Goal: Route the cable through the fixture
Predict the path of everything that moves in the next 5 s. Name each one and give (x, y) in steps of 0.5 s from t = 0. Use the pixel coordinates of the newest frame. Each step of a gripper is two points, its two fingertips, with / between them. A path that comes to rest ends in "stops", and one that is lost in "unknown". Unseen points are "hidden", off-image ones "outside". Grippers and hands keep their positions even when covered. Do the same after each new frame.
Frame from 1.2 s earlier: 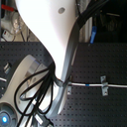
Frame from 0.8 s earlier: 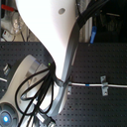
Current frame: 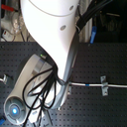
white cable with coloured bands: (63, 85) (62, 86) (61, 86) (61, 86) (61, 85) stops
robot gripper: (44, 91)/(46, 88) (39, 90)/(42, 87) (37, 92)/(40, 89) (36, 93)/(39, 90) (33, 90)/(36, 87) (33, 90)/(35, 86) (34, 90)/(36, 87) (35, 89)/(36, 86) (35, 89)/(37, 85) stops

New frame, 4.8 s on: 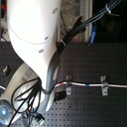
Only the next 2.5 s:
robot gripper: (36, 88)/(37, 85) (36, 88)/(37, 85) (35, 89)/(37, 86) (33, 88)/(35, 85) (32, 87)/(34, 84) (31, 86)/(33, 83)

